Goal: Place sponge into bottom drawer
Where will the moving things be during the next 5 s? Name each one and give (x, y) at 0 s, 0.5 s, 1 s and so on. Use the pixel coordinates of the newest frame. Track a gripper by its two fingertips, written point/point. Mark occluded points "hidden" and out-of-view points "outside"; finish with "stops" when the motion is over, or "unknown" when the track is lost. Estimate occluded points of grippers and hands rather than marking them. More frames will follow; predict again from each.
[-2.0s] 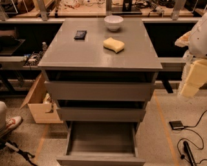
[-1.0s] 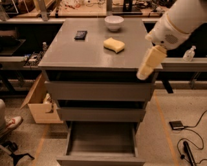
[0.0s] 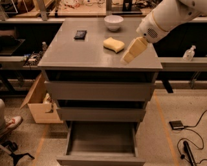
robot gripper: (123, 63)/(124, 58) (123, 57)/(125, 51) (122, 54)/(125, 47) (120, 53)/(123, 45) (117, 53)/(121, 44) (112, 53)/(117, 44) (109, 54)/(114, 44) (108, 52)/(114, 43) (109, 51)/(115, 42) (111, 50)/(117, 42) (114, 51)/(119, 43)

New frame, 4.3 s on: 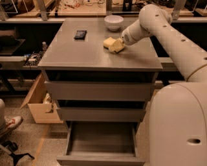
yellow sponge: (114, 45) (114, 46) (115, 46) (115, 49) (114, 56) (113, 63) (111, 79) (108, 98) (107, 105) (103, 119) (98, 131)
robot gripper: (110, 50)/(117, 42) (113, 51)/(118, 43) (115, 51)/(120, 44) (117, 54)/(120, 47) (116, 61)/(119, 54) (116, 68)/(118, 61) (114, 84)/(115, 76) (111, 104)/(113, 96) (110, 111)/(112, 102) (105, 125)/(106, 116) (100, 137)/(101, 128)

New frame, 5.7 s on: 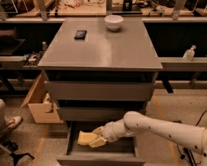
yellow sponge: (90, 139) (90, 140) (91, 142) (92, 142) (92, 142) (93, 141) (91, 140) (89, 139) (86, 139) stops
robot gripper: (91, 145)/(93, 136) (91, 147)/(93, 137) (92, 148)/(94, 138) (93, 148)/(95, 139) (93, 147)/(96, 138) (93, 146)/(96, 138) (91, 145)/(95, 137) (88, 145)/(92, 137) (85, 144)/(90, 137) stops

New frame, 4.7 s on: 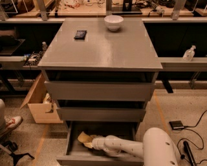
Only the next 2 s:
robot gripper: (85, 144)/(89, 137) (85, 144)/(90, 137) (84, 146)/(94, 133) (84, 147)/(101, 130) (89, 144)/(108, 128)

